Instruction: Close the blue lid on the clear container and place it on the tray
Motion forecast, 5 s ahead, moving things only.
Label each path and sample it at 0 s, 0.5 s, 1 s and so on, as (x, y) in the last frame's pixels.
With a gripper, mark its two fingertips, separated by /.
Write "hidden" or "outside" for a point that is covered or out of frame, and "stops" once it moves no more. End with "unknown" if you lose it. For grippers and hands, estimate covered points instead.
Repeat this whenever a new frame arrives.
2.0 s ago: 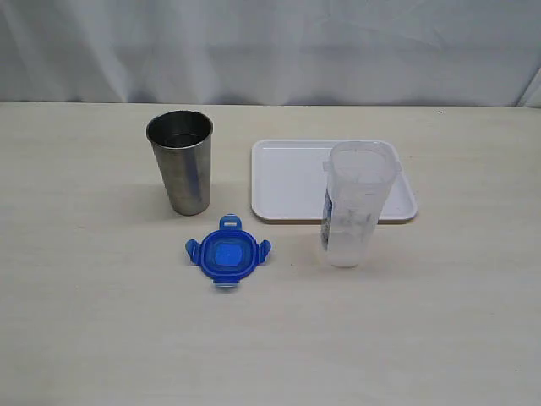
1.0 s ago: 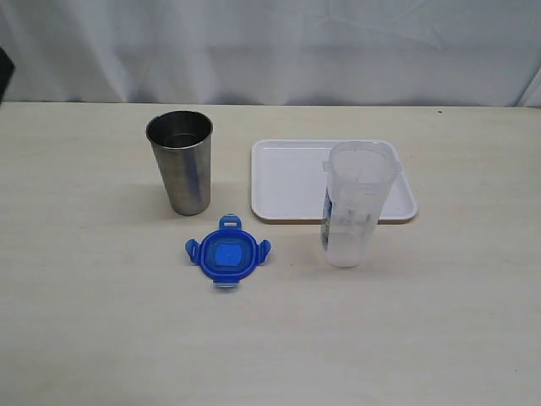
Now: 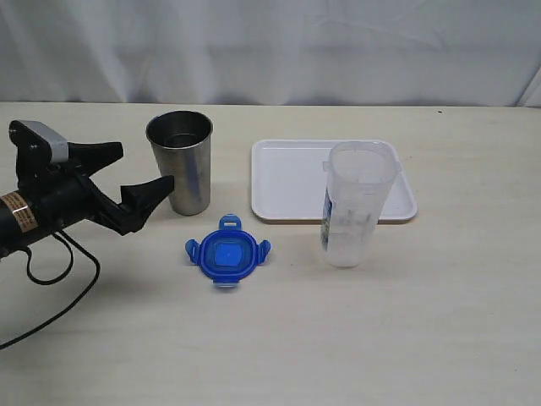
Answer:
stainless steel cup: (182, 161) (182, 161) (185, 159) (185, 159) (185, 159) (185, 159) (185, 159) (184, 158) (184, 155) (185, 138) (195, 119)
robot's left gripper: (122, 149)/(171, 181) (148, 157)/(188, 191) (177, 143)/(216, 179) (173, 125)/(216, 157) (176, 129)/(219, 161) (176, 129)/(218, 160) (177, 129)/(217, 160) (182, 132)/(215, 158) (183, 133)/(215, 158) (186, 119)/(218, 147) (188, 95)/(221, 121)

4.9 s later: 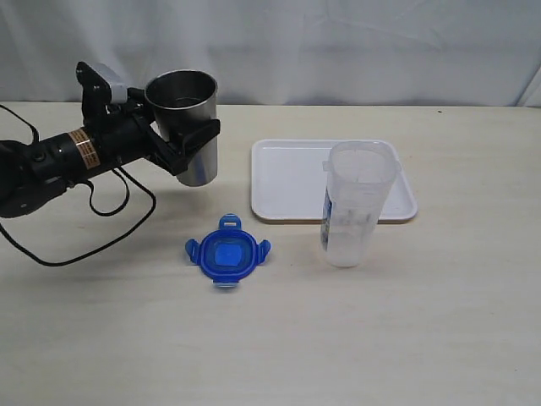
stainless steel cup: (185, 125) (236, 101) (290, 95) (297, 94) (305, 92) (313, 94) (320, 99) (321, 100) (320, 101) stops
robot's left gripper: (185, 96)/(218, 122) (241, 66)/(273, 101) (299, 61)/(332, 103) (311, 58)/(340, 109) (304, 60)/(341, 100) (310, 63)/(346, 107) (320, 66)/(346, 123) (324, 65)/(342, 126) (324, 68)/(336, 130) stops

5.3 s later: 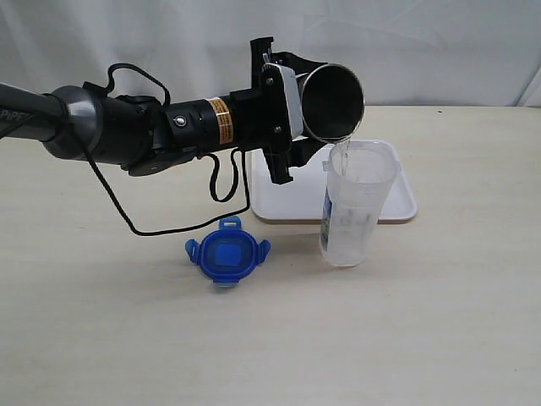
stainless steel cup: (318, 104) (318, 102) (318, 104) (318, 103) (268, 98) (205, 92) (164, 95) (159, 109) (163, 111) stops
robot's left gripper: (325, 68)/(333, 131) (324, 68)/(335, 131) (325, 68)/(334, 131) (326, 68)/(333, 131) (274, 76)/(310, 116) (177, 47)/(219, 60) (156, 84)/(194, 96) (151, 87)/(188, 101) (155, 89)/(191, 102) stops

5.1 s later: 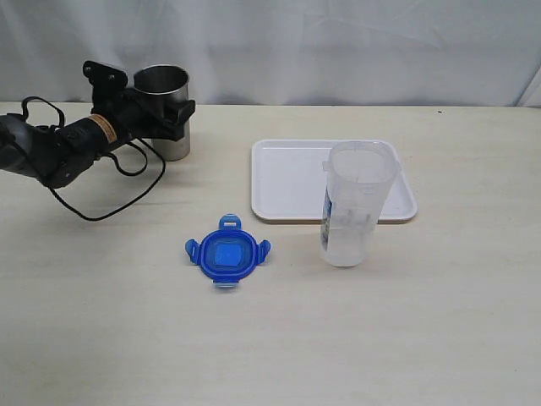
robot's left gripper: (156, 92)/(193, 105) (155, 97)/(199, 117) (139, 115)/(184, 133) (137, 136)/(181, 156) (116, 120)/(165, 144) outside/(64, 130) (59, 180)/(127, 182) (155, 227)/(194, 230) (158, 242)/(193, 246) (176, 251)/(198, 250) (185, 245)/(206, 245)

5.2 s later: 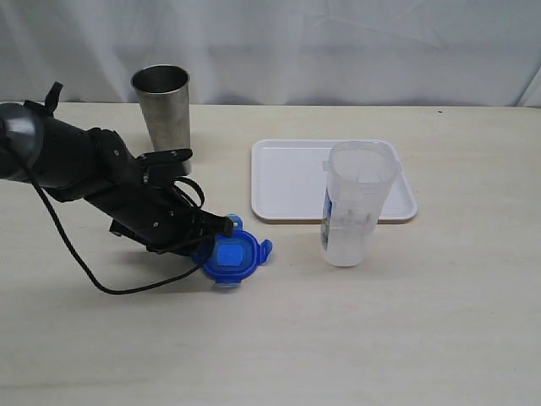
blue lid with four tabs: (230, 253) (230, 253) (230, 255) (230, 256) (230, 256) (230, 256) (230, 256) (230, 256) (230, 256) (224, 240) (217, 221)
robot's left gripper: (191, 249)/(212, 250) (182, 249)/(203, 250) (181, 245)/(201, 247) (169, 243)/(189, 243) (180, 256)/(200, 254) (188, 250)/(197, 249) (185, 251)/(202, 250) (186, 256)/(203, 254) (187, 256)/(204, 254) (195, 257)/(197, 256) (193, 227)/(195, 227)

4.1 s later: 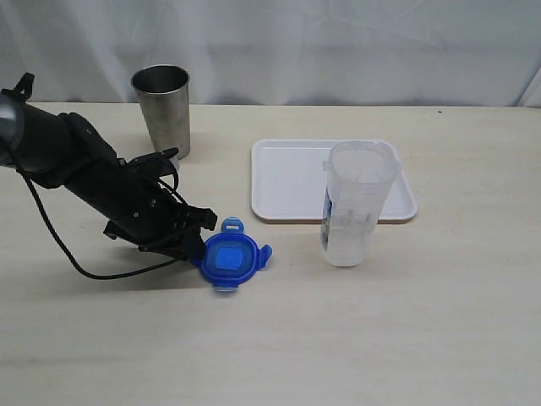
blue lid with four tabs: (230, 256) (223, 237) (215, 217) (225, 189) (251, 141) (273, 87) (303, 56) (309, 25) (351, 85) (360, 44) (366, 78)
robot's left gripper: (187, 256)/(204, 254) (195, 256)/(197, 256) (192, 210)/(194, 210) (200, 173)/(202, 174) (230, 125)/(232, 126) (254, 67)/(256, 69) (278, 29)/(280, 32) outside (330, 52)/(331, 55) (343, 19)/(344, 23) (342, 68)/(342, 72)

